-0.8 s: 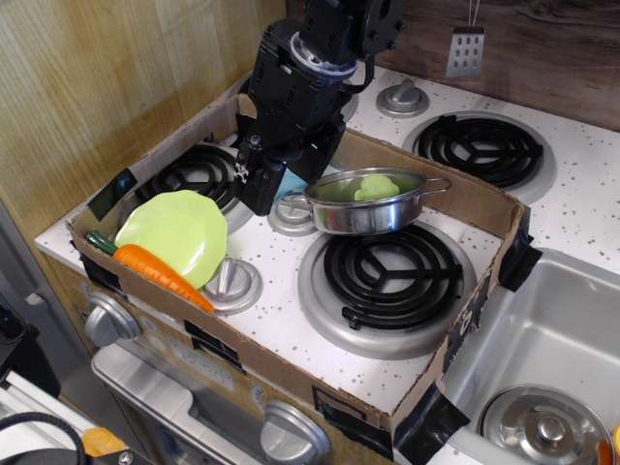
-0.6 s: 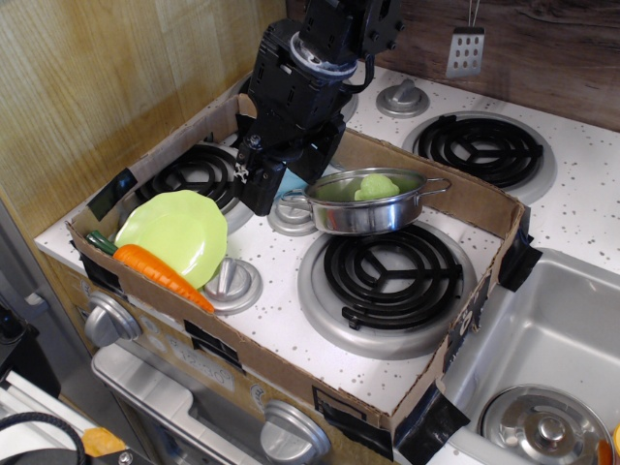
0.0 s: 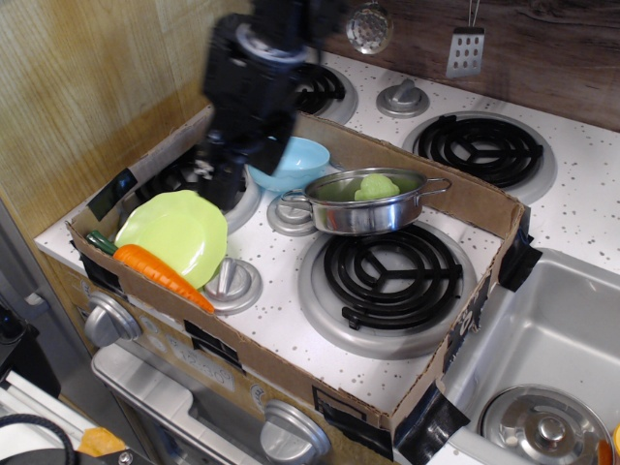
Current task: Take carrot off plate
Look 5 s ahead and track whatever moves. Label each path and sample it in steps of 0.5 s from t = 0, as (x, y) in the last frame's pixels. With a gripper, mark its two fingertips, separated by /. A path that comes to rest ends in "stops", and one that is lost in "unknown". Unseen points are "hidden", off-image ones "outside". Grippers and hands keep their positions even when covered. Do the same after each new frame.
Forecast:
orange toy carrot: (152, 270) (152, 270) (152, 270) (152, 270) (152, 270) (152, 270) (153, 269) (156, 267) (157, 253) (195, 252) (280, 307)
light green plate: (172, 240) (172, 240) (172, 240) (172, 240) (172, 240) (172, 240) (174, 237) (177, 229) (177, 227) (171, 231) (168, 230)
black robot gripper: (221, 205)/(266, 171) (168, 203)/(208, 161) (130, 233)/(175, 187) (110, 250)/(157, 203) (113, 245)/(162, 200) (123, 245)/(172, 200) (134, 265)/(176, 221) (137, 275)/(169, 239) (136, 271)/(162, 238) (169, 272)/(193, 238) (254, 328)/(273, 293)

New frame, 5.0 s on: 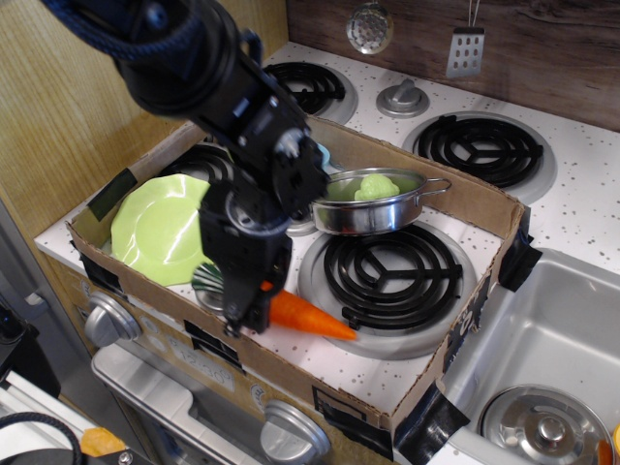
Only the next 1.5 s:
orange toy carrot: (280, 307) (287, 322) (295, 337) (300, 349)
black robot gripper: (254, 328)/(273, 293) (267, 319)/(289, 279) (280, 310)/(304, 266) (291, 302)/(317, 256)

